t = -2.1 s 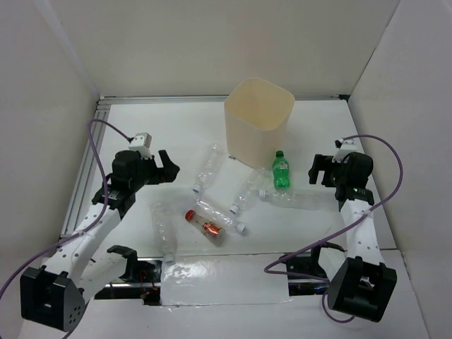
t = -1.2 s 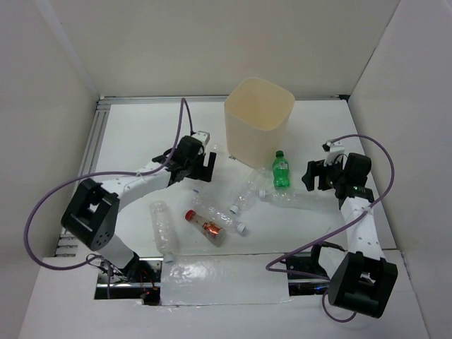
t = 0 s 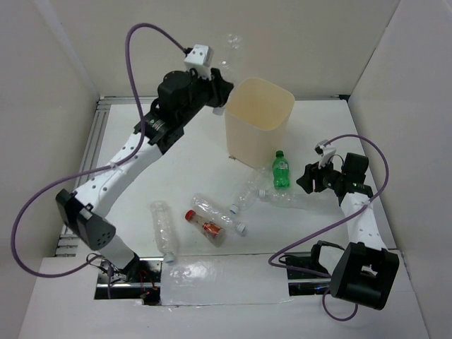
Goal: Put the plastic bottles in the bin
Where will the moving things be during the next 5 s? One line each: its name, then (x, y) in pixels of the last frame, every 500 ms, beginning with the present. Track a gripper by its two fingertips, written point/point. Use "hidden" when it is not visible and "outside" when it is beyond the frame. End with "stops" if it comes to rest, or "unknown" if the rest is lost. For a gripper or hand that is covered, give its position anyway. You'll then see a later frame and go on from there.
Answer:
green plastic bottle: (281, 171) (281, 171) (281, 171) (284, 169) (308, 141) (296, 104) (252, 112) (249, 123) (246, 126) (246, 126) hidden
clear plastic bottle: (164, 231) (164, 231) (164, 231) (164, 231) (164, 231) (162, 232) (159, 233) (177, 205) (219, 135) (257, 67) hidden
robot's left gripper: (222, 82)/(233, 85) (253, 82)/(273, 86) (240, 85)/(264, 92) (164, 180)/(189, 176) (154, 213)/(178, 203) (147, 226)/(169, 214) (145, 237)/(167, 225) (158, 230)/(173, 223) (212, 139)/(228, 138) (251, 59)/(270, 59) (247, 77)/(273, 81)
robot's right gripper: (297, 181)/(308, 175) (294, 181)/(309, 173) (279, 176)/(295, 171) (275, 170)/(289, 168) (307, 149)/(321, 149) (281, 96)/(294, 88) (251, 93)/(268, 82) (272, 99)/(289, 84) (294, 149)/(299, 144) (288, 182)/(305, 166) (287, 195)/(298, 173)

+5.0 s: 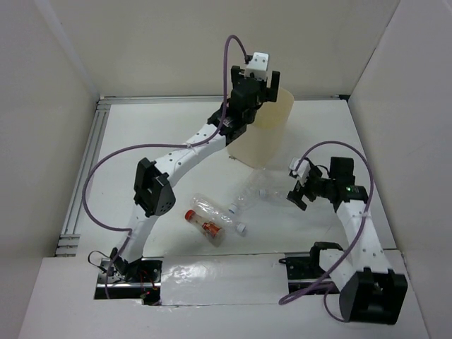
clear plastic bottle: (290, 197) (291, 195) (291, 147) (272, 101) (246, 92) (252, 106) (259, 114) stops
red-capped bottle with red label: (206, 227) (206, 227) (206, 227) (206, 227) (208, 228) (208, 218) (220, 163) (260, 72) (253, 109) (244, 103) (244, 103)
robot's left gripper: (247, 76)/(273, 80) (187, 142)/(214, 142) (181, 215)/(203, 205) (189, 231)/(209, 217) (193, 233)/(212, 220) (198, 235)/(210, 228) (217, 151)/(230, 148) (250, 67)/(265, 65) (243, 86)/(268, 86) (181, 168)/(206, 168) (178, 204)/(201, 201)
robot's right gripper: (287, 197)/(297, 175) (289, 209)/(291, 189) (291, 171)/(293, 153) (259, 98)/(267, 78) (242, 102)/(253, 81) (264, 116)/(275, 96) (287, 143)/(301, 131) (287, 169)/(300, 156) (281, 199)/(284, 173) (261, 209)/(250, 187) (249, 202)/(238, 183)

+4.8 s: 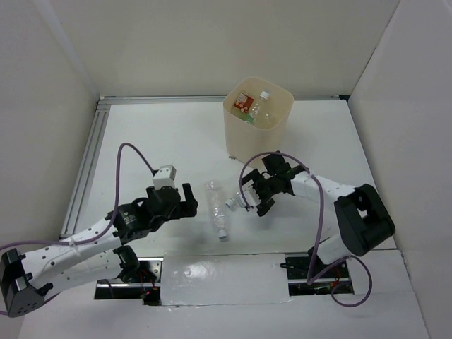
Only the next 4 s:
clear plastic bottle: (250, 191) (251, 190) (253, 144) (257, 109) (257, 120) stops
clear plastic bottle: (217, 208) (219, 210) (218, 211) (218, 210) (219, 210) (244, 135) (267, 71) (268, 99) (267, 99)
robot's left gripper: (173, 203)/(197, 202) (187, 203)/(210, 201) (192, 212)/(213, 205) (203, 209)/(223, 202) (212, 208)/(224, 203) (232, 159)/(244, 158) (260, 67)/(274, 65) (256, 82)/(281, 81) (211, 88)/(238, 90)
robot's right gripper: (255, 204)/(243, 184) (247, 197)/(242, 188) (237, 153)/(238, 134) (247, 112)/(253, 99) (252, 102)/(264, 79) (306, 128)/(310, 124) (290, 187)/(301, 171) (289, 191)/(301, 173) (295, 179)/(315, 169)

